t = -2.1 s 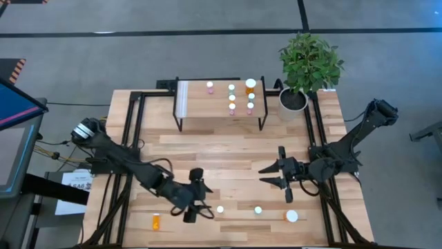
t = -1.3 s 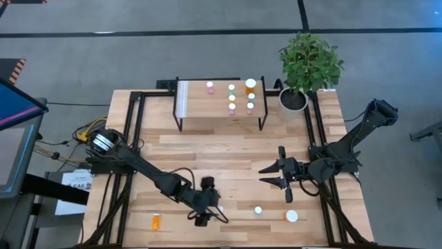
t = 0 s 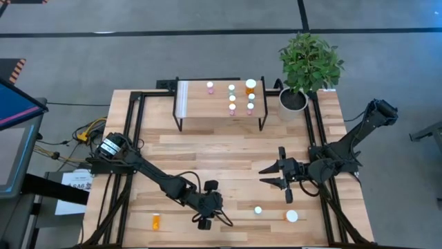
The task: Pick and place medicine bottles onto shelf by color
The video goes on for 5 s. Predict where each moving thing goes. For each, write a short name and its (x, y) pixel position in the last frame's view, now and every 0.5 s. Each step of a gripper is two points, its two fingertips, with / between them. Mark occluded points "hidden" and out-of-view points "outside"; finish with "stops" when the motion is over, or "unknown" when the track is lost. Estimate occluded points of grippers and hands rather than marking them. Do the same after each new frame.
small orange pill bottle: hidden hidden (205, 157) (203, 136) (201, 114) (202, 96) hidden hidden hidden hidden hidden
robot's left gripper: (222, 207)/(222, 212) (219, 201)/(218, 206) (207, 152)/(208, 158) (205, 119)/(207, 124) (204, 104)/(206, 109) (201, 92)/(204, 95) (209, 93)/(212, 96) stops

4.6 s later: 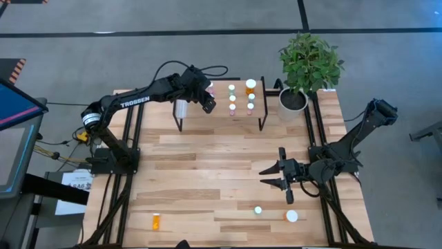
small orange pill bottle: (156, 221) (156, 221) (156, 221) (156, 221) (156, 221) (156, 221) (160, 216) (177, 188) (194, 160) (204, 138) (209, 120)
robot's left gripper: (209, 94)/(213, 98) (206, 93)/(211, 98) (197, 90)/(203, 97) (175, 164)/(178, 171) (152, 208)/(157, 214) (150, 217)/(157, 224) (150, 216)/(156, 222) (169, 210)/(171, 212) (183, 148)/(187, 152) (209, 130)/(212, 134) (210, 114)/(213, 117)

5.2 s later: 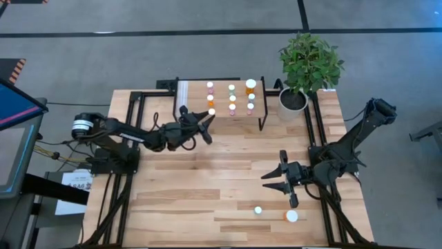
robot's left gripper: (211, 111)/(214, 115) (209, 106)/(213, 109) (208, 105)/(211, 107) (211, 106)/(215, 110) (210, 106)/(215, 110) (204, 103)/(211, 110) (195, 118)/(200, 127) (197, 163)/(198, 170) (201, 168)/(202, 176) stops
robot's right gripper: (263, 185)/(262, 178) (263, 186)/(262, 178) (263, 186)/(262, 178) (263, 186)/(262, 178) (263, 186)/(262, 178) (263, 186)/(262, 178) (264, 186)/(263, 179) (278, 210)/(279, 203) (293, 220)/(296, 211) (294, 221)/(299, 207) (290, 218)/(295, 205)

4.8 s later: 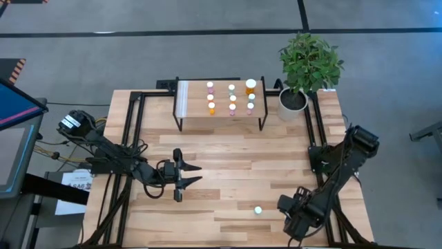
large orange pill bottle: hidden (280, 220) (278, 214) (277, 208) (276, 205) hidden (277, 202) (275, 201) (271, 197) (266, 187) (253, 184)
robot's left gripper: (202, 170)/(202, 177) (202, 170)/(202, 177) (202, 170)/(202, 177) (202, 170)/(202, 177) (202, 170)/(202, 177) (202, 172)/(202, 179) (202, 171)/(202, 179) (202, 171)/(202, 179) (202, 171)/(203, 178) (211, 174)/(211, 183) (236, 173)/(236, 190)
robot's right gripper: (290, 219)/(295, 206) (288, 217)/(292, 203) (288, 226)/(286, 211) (289, 221)/(289, 207) (276, 209)/(279, 195) (280, 211)/(283, 197) (279, 210)/(282, 196) (277, 209)/(279, 198) (272, 203)/(274, 193) (265, 193)/(267, 184) (252, 191)/(254, 180)

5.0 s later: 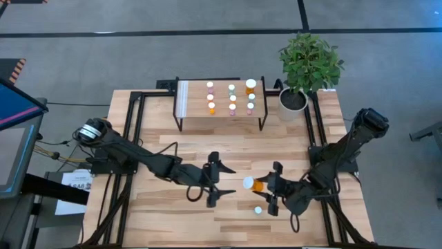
large orange pill bottle: (253, 184) (248, 185) (242, 186) (239, 186) (238, 186) (237, 186) (229, 176) hidden hidden hidden hidden
robot's left gripper: (236, 173)/(236, 190) (241, 170)/(240, 190) (240, 171)/(239, 192) (237, 178)/(235, 194) (237, 179)/(235, 192) (236, 180)/(235, 191) (224, 167)/(224, 177) (203, 133)/(207, 141) (187, 98)/(192, 104) (184, 91)/(190, 96) (185, 83)/(191, 86)
robot's right gripper: (252, 191)/(254, 180) (246, 190)/(247, 179) (241, 189)/(242, 179) (238, 192)/(239, 182) (238, 192)/(239, 182) (237, 192)/(238, 181) (237, 194)/(238, 180) (239, 191)/(241, 177) stops

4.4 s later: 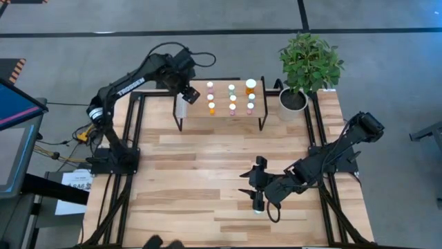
robot's left gripper: (186, 93)/(191, 97) (184, 84)/(190, 88) (186, 85)/(192, 88) (183, 81)/(189, 84) (188, 82)/(194, 86) (185, 86)/(191, 91) (184, 87)/(191, 93) (186, 77)/(195, 84) (181, 74)/(187, 83) (187, 129)/(188, 140) (200, 147)/(200, 159)
robot's right gripper: (239, 190)/(241, 177) (239, 190)/(241, 177) (238, 189)/(240, 176) (237, 186)/(239, 173) (238, 187)/(240, 174) (238, 190)/(240, 176) (238, 190)/(240, 176) (238, 189)/(240, 176) (243, 196)/(245, 182) (265, 209)/(267, 196) (278, 212)/(280, 200)

